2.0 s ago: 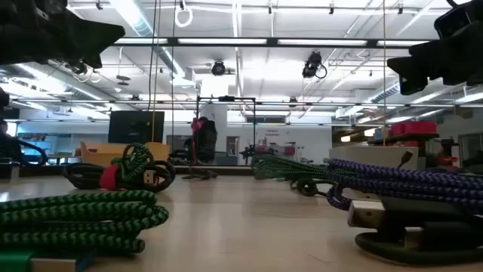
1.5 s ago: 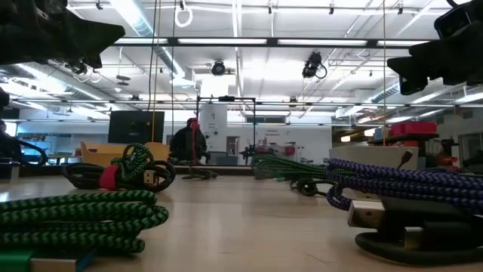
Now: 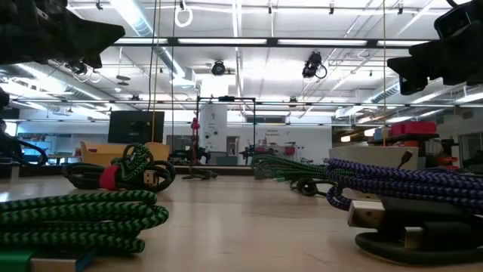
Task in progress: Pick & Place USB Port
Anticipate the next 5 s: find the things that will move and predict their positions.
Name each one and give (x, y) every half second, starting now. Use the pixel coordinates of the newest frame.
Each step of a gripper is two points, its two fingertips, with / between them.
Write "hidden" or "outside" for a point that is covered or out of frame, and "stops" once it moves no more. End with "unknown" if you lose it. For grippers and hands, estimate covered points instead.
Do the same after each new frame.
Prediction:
green braided USB cable: (134, 163) (134, 163) (134, 163) (134, 163) (134, 163) (134, 163) (134, 163) (135, 163) (142, 160) (151, 140) (160, 110)
black USB cable with red strap: (118, 177) (118, 177) (118, 177) (118, 177) (118, 177) (118, 177) (118, 177) (118, 177) (120, 177) (128, 176) (129, 176)
robot's left gripper: (126, 33)/(125, 33) (126, 33)/(126, 32) (124, 29)/(123, 28) (124, 29)/(123, 28) (128, 41)/(128, 40) (169, 68)/(166, 66) (166, 114)/(147, 109) (143, 153)/(119, 152) (133, 164)/(116, 164) (134, 146)/(133, 146) (152, 107)/(152, 107)
robot's right gripper: (409, 53)/(389, 65) (408, 52)/(388, 64) (411, 9)/(390, 28) (407, 6)/(388, 25) (385, 26)/(376, 41) (381, 31)/(375, 46) (380, 35)/(374, 50) (380, 38)/(373, 53) stops

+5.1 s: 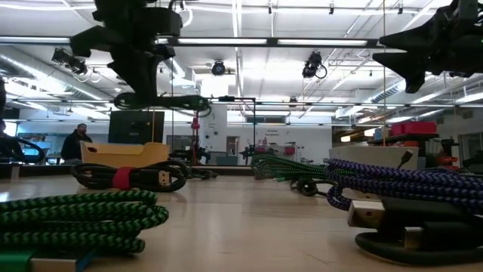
green braided USB cable: (162, 104) (140, 94) (134, 111) (130, 116) (127, 121) (127, 125) hidden hidden hidden hidden hidden
robot's left gripper: (152, 100)/(151, 101) (133, 95)/(133, 95) (127, 112)/(127, 112) (124, 114)/(124, 114) (121, 121)/(121, 121) (121, 123)/(121, 126) (124, 121)/(124, 126) (147, 106)/(148, 105) (169, 71)/(164, 62) (147, 108)/(137, 104) (119, 166)/(105, 165)

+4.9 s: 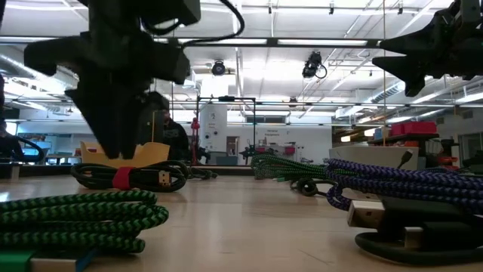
black USB cable with red strap: (129, 176) (137, 176) (194, 118) (251, 61) (308, 3) (342, 22) (341, 18) (340, 17) (339, 18) (337, 23) (340, 41)
robot's left gripper: (124, 159)/(111, 158) (121, 182)/(107, 182) (127, 179)/(126, 179) (262, 51)/(261, 51) (317, 7)/(317, 7) (346, 31)/(346, 31) (347, 28)/(347, 27) (347, 23)/(347, 23) (347, 26)/(347, 26) (346, 30)/(347, 26) (339, 51)/(342, 35)
robot's right gripper: (379, 47)/(373, 61) (379, 47)/(373, 62) (379, 48)/(373, 63) (379, 46)/(373, 61) (389, 21)/(378, 38) (384, 17)/(375, 34) (363, 19)/(357, 34) (339, 10)/(335, 26) (338, 14)/(337, 14) (340, 17)/(340, 17) (341, 42)/(341, 42)

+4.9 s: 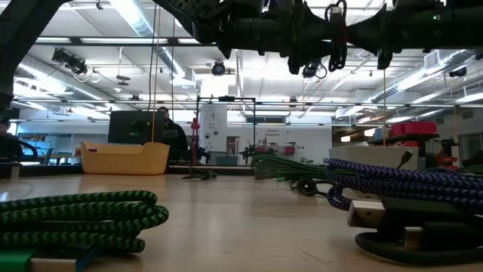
black USB cable with red strap: (337, 35) (351, 64) (366, 94) (380, 123) (380, 131) hidden hidden hidden hidden hidden hidden
robot's left gripper: (343, 47)/(345, 32) (329, 51)/(331, 35) (332, 48)/(334, 31) (333, 47)/(335, 29) (333, 47)/(335, 29) (333, 47)/(335, 29) (332, 48)/(335, 30) (332, 48)/(335, 31) stops
robot's right gripper: (339, 36)/(339, 36) (359, 74)/(359, 74) (376, 94)/(376, 94) (379, 118)/(379, 118) (377, 127)/(379, 125) (368, 127)/(379, 121) (363, 129)/(371, 125) (363, 135)/(375, 128) (359, 136)/(370, 131) (345, 144)/(351, 149) (361, 142)/(364, 154)

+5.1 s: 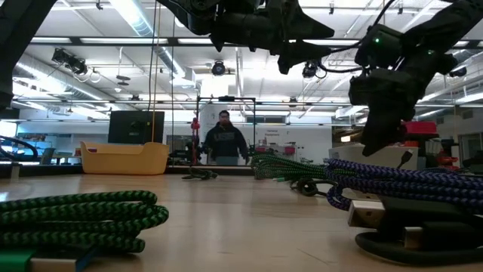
thin dark purple USB cable: (394, 178) (394, 178) (391, 175) (379, 149) (371, 96) (362, 43) (359, 50) (355, 51) (357, 49) (353, 54) (293, 77)
robot's left gripper: (331, 51)/(333, 34) (331, 51)/(333, 34) (331, 51)/(333, 34) (331, 51)/(333, 33) (331, 51)/(333, 34) (329, 52)/(332, 35) (330, 52)/(332, 35) (330, 29)/(331, 11) (329, 32)/(330, 18) (329, 25)/(329, 24) (284, 74)/(285, 73)
robot's right gripper: (363, 143)/(366, 154) (373, 163)/(377, 169) (369, 185)/(371, 187) (353, 138)/(353, 139) (347, 59)/(347, 60) (329, 32)/(329, 33) (330, 41)/(330, 42) (330, 42)/(330, 43) (330, 38)/(329, 39) (328, 28)/(328, 36) (330, 29)/(329, 43)

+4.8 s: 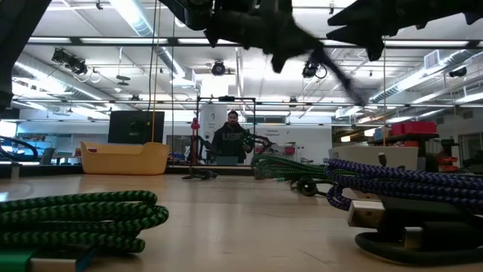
thin dark purple USB cable: (337, 73) (228, 85) (159, 96) (135, 123) hidden hidden hidden hidden hidden hidden hidden
small black USB cable: (199, 175) (199, 175) (199, 175) (199, 175) (199, 175) (199, 175) (199, 175) (199, 175) (199, 175) (200, 175) (212, 162)
robot's left gripper: (320, 49)/(320, 48) (229, 66)/(230, 66) (170, 78)/(171, 78) (151, 111)/(151, 112) (147, 128)/(147, 129) (145, 130)/(144, 137) (149, 131)/(149, 138) (180, 134)/(189, 131) (198, 153)/(210, 150) (194, 180)/(205, 181) (200, 179)/(200, 179)
robot's right gripper: (328, 25)/(328, 38) (331, 34)/(330, 47) stops

